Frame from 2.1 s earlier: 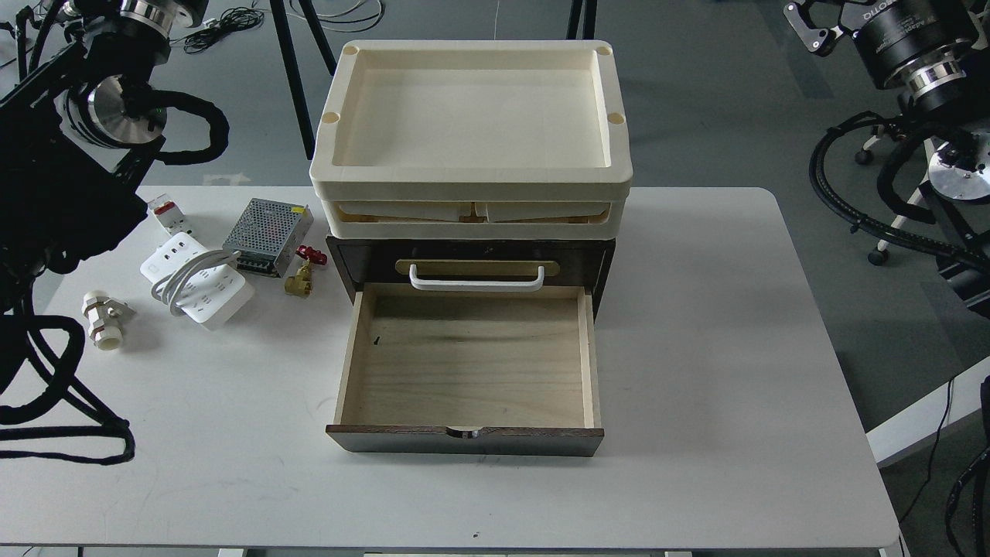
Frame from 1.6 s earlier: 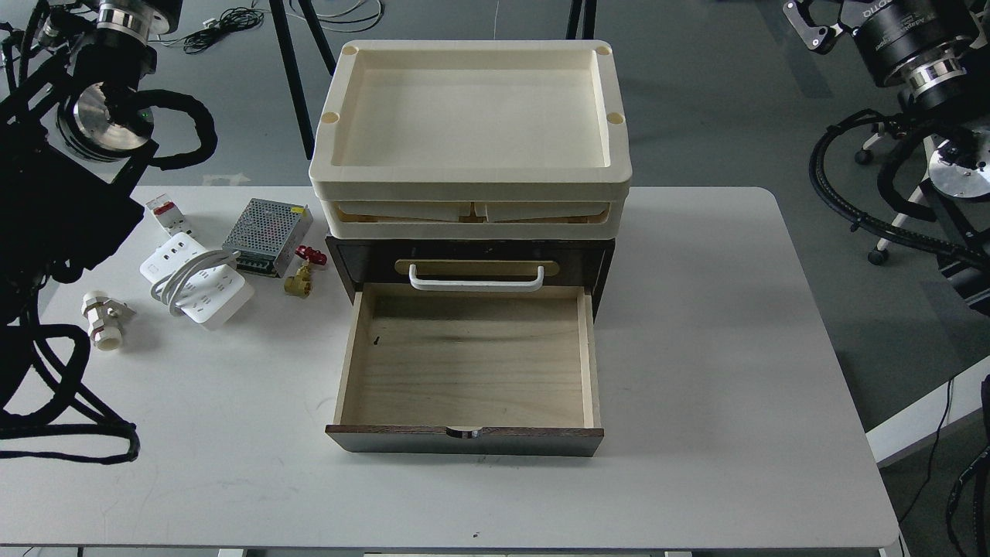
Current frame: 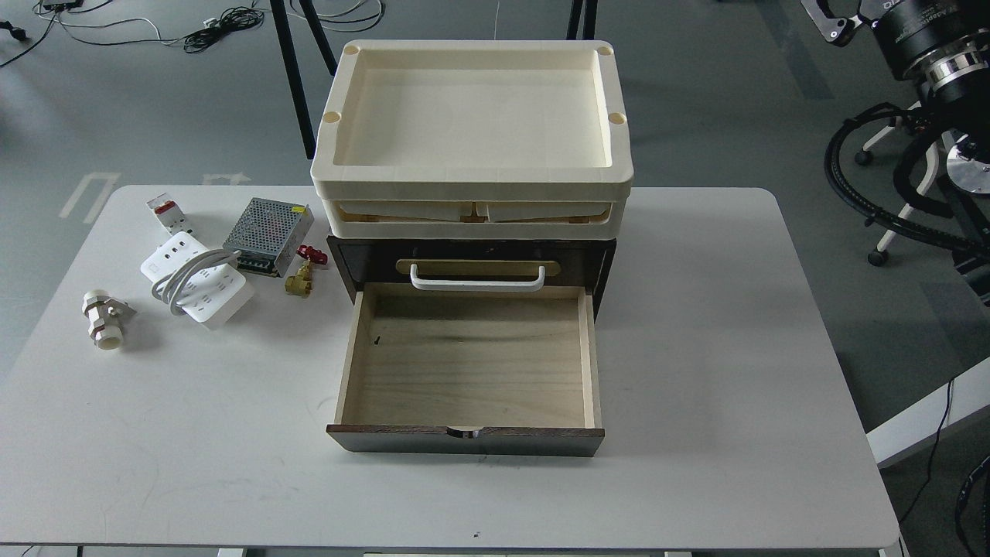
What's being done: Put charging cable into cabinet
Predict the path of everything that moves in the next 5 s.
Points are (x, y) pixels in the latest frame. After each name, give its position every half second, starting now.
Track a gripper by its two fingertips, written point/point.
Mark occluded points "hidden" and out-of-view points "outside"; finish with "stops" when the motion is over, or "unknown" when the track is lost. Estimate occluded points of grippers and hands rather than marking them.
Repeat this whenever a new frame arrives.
robot's left gripper: outside (114, 51)/(59, 54) (122, 168)/(60, 163) (187, 240)/(131, 228) (190, 262)/(133, 250) (216, 279)/(165, 266) (213, 271)/(172, 261) (205, 274)/(178, 265) (201, 265)/(180, 258) (191, 266)/(185, 264) (190, 257)/(185, 255)

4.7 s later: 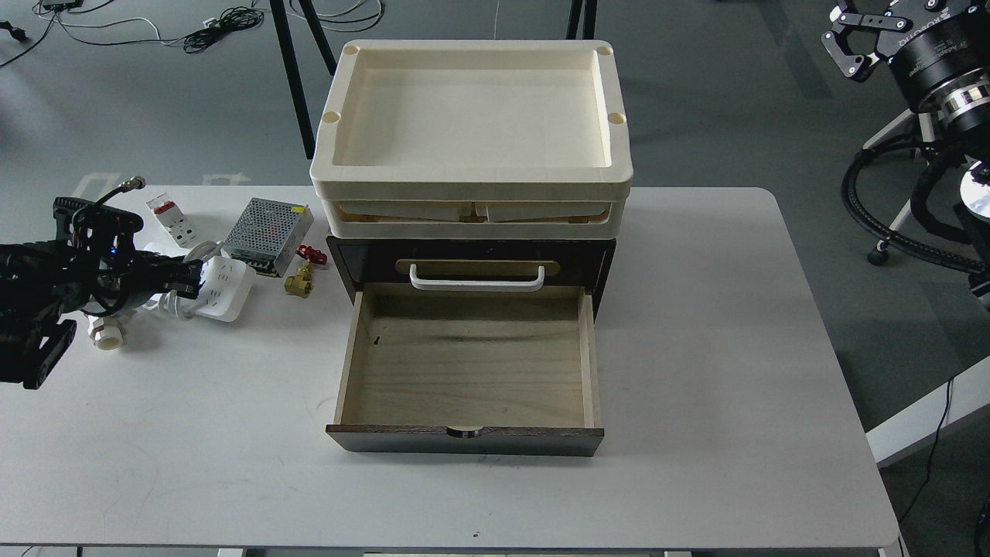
white power strip with coiled cable: (193, 282) (179, 264) (165, 246) (131, 220) (44, 192) (3, 204) (70, 263) (164, 312) (253, 317) (331, 319) (364, 320)
robot's left gripper: (191, 264)/(185, 262) (190, 251)/(185, 249) (172, 239)/(166, 237) (132, 203)/(125, 201) outside outside (25, 249)/(18, 247) (118, 289)/(112, 288) (220, 289)/(215, 288) (327, 287)/(323, 286) (353, 278)/(349, 277)
robot's right gripper: outside outside outside outside outside outside outside/(868, 0) outside outside outside outside

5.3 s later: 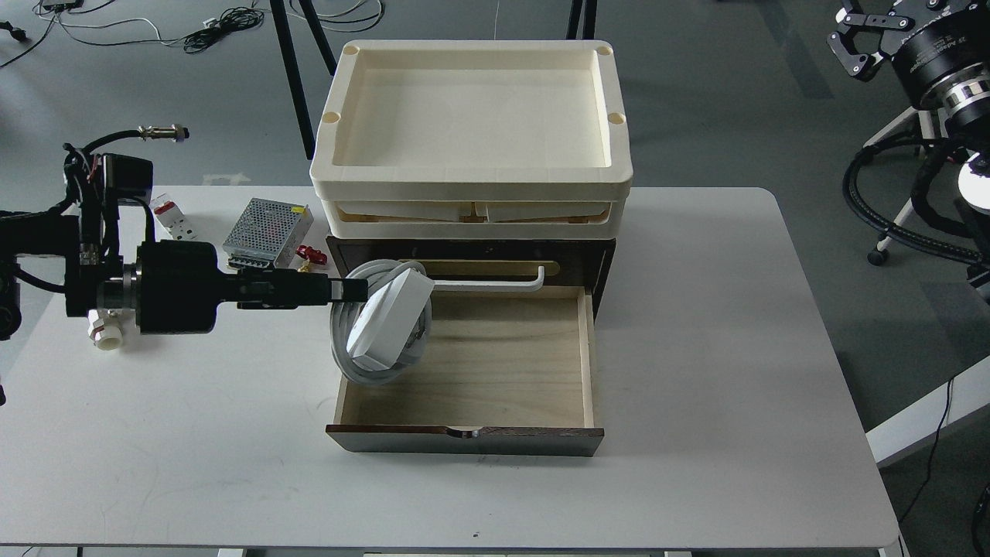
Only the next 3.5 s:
white power strip with coiled cable: (382, 320) (423, 310) (421, 326) (441, 376) (448, 383) stops
robot's left gripper: (357, 289)/(353, 289) (413, 282)/(409, 282) (400, 299)/(396, 300) (410, 292)/(403, 294) (397, 269)/(381, 277) (264, 51)/(271, 94) outside outside/(92, 13)
robot's right gripper: outside outside outside outside outside outside outside/(811, 3) outside/(818, 20)

